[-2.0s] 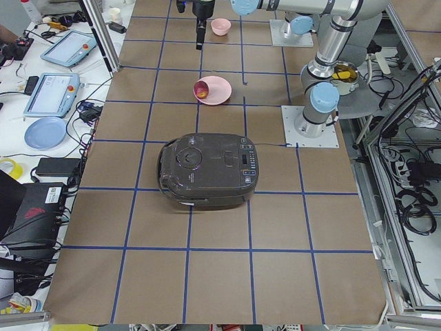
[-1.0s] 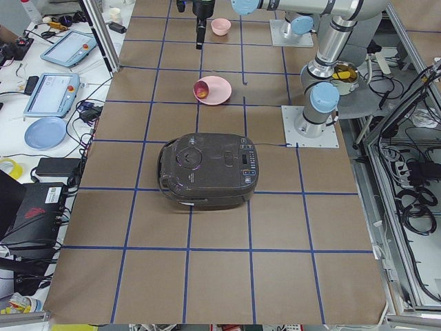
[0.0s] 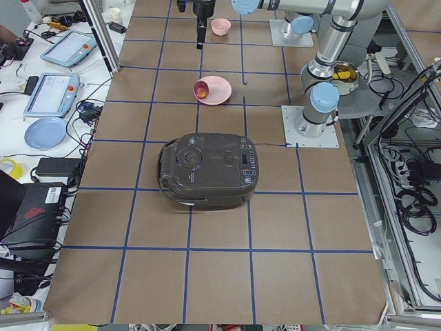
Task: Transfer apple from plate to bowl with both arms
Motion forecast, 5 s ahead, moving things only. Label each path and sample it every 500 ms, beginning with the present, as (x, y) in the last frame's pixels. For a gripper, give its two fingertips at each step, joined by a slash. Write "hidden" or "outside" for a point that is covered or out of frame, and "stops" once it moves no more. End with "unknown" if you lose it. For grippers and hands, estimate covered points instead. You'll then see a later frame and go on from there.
small pink bowl: (220, 27) (220, 27) (220, 27) (220, 27) (220, 27) (220, 27) (220, 27) (220, 27) (219, 29) (217, 31) (217, 41)
robot's left gripper: (199, 50)/(199, 36) (201, 51)/(201, 38) (199, 55)/(199, 41) (201, 68)/(199, 55) (209, 83)/(206, 70) (211, 89)/(207, 76) (208, 89)/(204, 75) (206, 91)/(202, 77) (200, 89)/(201, 75) (196, 88)/(198, 75) (197, 91)/(199, 78)
robot's right gripper: outside outside outside outside outside (217, 12)/(217, 5) (222, 26)/(222, 18) (225, 29)/(224, 23) (225, 26)/(225, 26) (219, 29)/(219, 28) (220, 41)/(220, 41)

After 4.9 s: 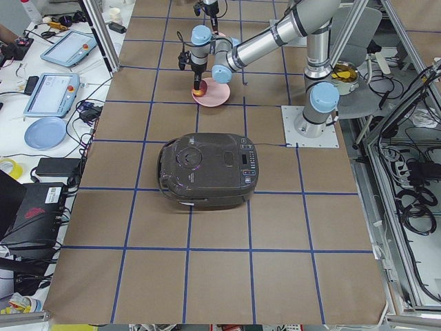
red apple: (200, 88) (200, 89) (200, 88) (200, 72) (205, 54) (212, 45) (218, 39) (217, 45) (217, 49) stops
small pink bowl: (216, 39) (217, 45) (218, 50) stops
robot's left gripper: (197, 91)/(198, 77) (198, 95)/(199, 82) (199, 95)/(200, 85) (199, 84)/(199, 73) (205, 60)/(204, 50) (213, 48)/(211, 38) (219, 46)/(217, 37) (220, 51)/(218, 42) (219, 50)/(217, 39) (212, 61)/(211, 50) (203, 67)/(202, 56)
robot's right gripper: (219, 39)/(219, 39) (221, 45)/(221, 45) (221, 46)/(221, 45) (216, 43)/(217, 37) (207, 23)/(208, 15) (205, 4)/outside outside outside outside outside outside

